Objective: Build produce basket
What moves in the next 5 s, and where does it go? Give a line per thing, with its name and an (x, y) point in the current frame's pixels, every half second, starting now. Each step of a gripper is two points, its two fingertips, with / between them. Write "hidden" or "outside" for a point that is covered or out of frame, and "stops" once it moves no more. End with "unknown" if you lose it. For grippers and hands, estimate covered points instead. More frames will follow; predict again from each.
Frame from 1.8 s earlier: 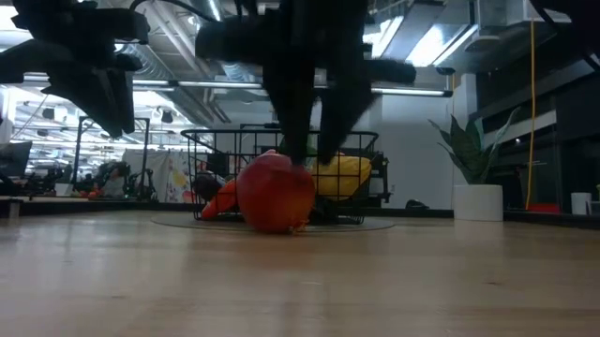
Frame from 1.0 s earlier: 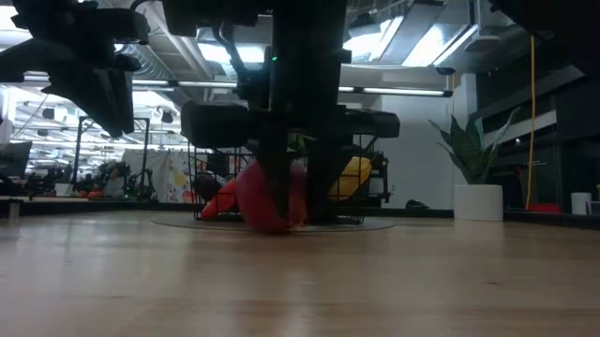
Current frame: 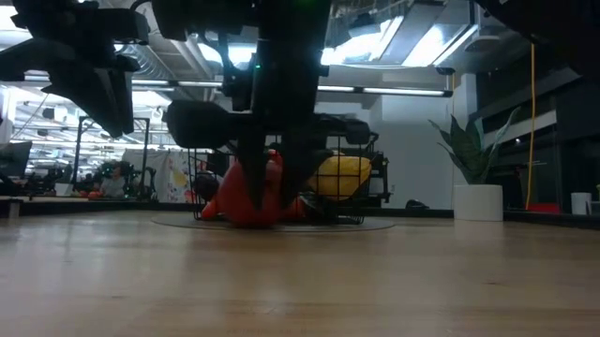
red pomegranate: (254, 192) (254, 192) (254, 192) (254, 192) (249, 192) (243, 193) (234, 189) (222, 161) (211, 71) (226, 95) (238, 114)
robot's left gripper: (132, 129)/(122, 132) (133, 128)/(122, 132) (133, 128)/(123, 132) (133, 128)/(123, 132) (133, 128)/(123, 132) (133, 128)/(123, 132) (130, 122)/(119, 125) (125, 84)/(116, 80) (123, 76)/(114, 71) stops
robot's right gripper: (247, 206)/(270, 204) (243, 190)/(265, 191) (249, 196)/(272, 196) (248, 194)/(270, 194) (245, 193)/(267, 193) (248, 191)/(251, 192) (247, 192)/(247, 192) (236, 164)/(236, 164) (229, 71)/(229, 71) (247, 95)/(247, 95) (246, 104)/(249, 104)

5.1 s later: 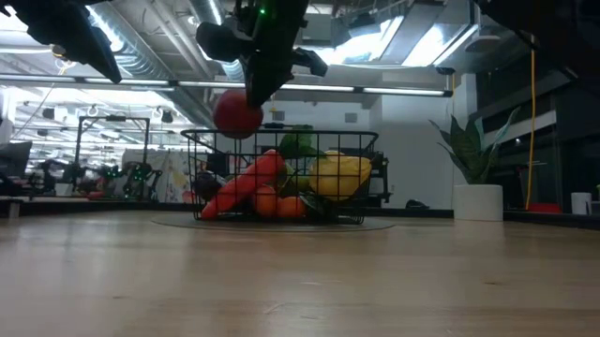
red pomegranate: (238, 114) (237, 157) stops
robot's left gripper: (122, 77)/(113, 72) (122, 77)/(114, 72) (122, 77)/(113, 72) (122, 77)/(113, 72) (122, 77)/(113, 72) (117, 77)/(108, 70) (66, 11)/outside outside outside outside outside
robot's right gripper: (246, 104)/(249, 104) (244, 105)/(254, 106) (236, 73)/(255, 78) (219, 5)/(240, 22) outside outside outside outside outside outside outside

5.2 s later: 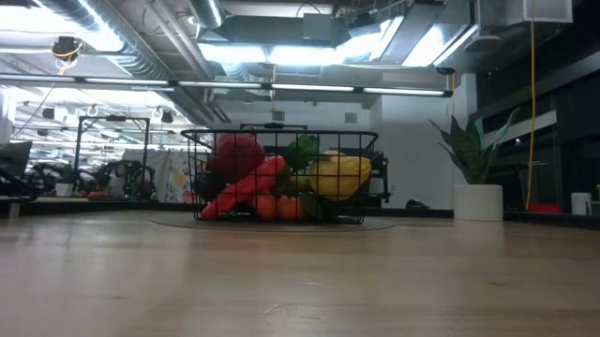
yellow star fruit: hidden hidden hidden hidden (176, 1) (227, 26) (312, 67) (336, 148) (337, 167) stops
robot's left gripper: outside outside outside outside outside outside (313, 54)/(313, 51) (305, 73)/(308, 62) outside outside outside

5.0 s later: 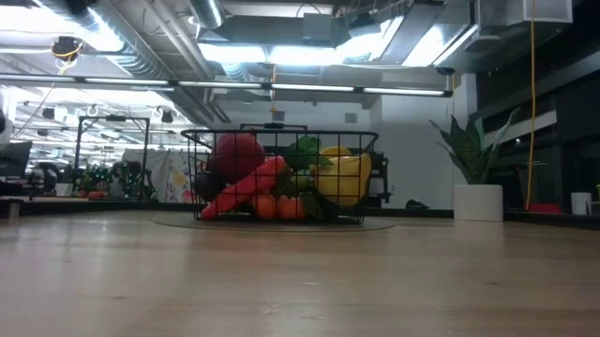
robot's left gripper: outside (157, 42)/(143, 20) (131, 33)/(106, 10) (119, 24)/(89, 2) (121, 36)/(92, 15) (120, 37)/(91, 17) stops
robot's right gripper: outside outside outside (240, 1)/(257, 10) (233, 116)/(246, 116) (284, 153)/(287, 154) (419, 141)/(411, 147) (460, 109)/(446, 115) (475, 72)/(461, 81) (485, 51)/(471, 61) (484, 55)/(470, 64)

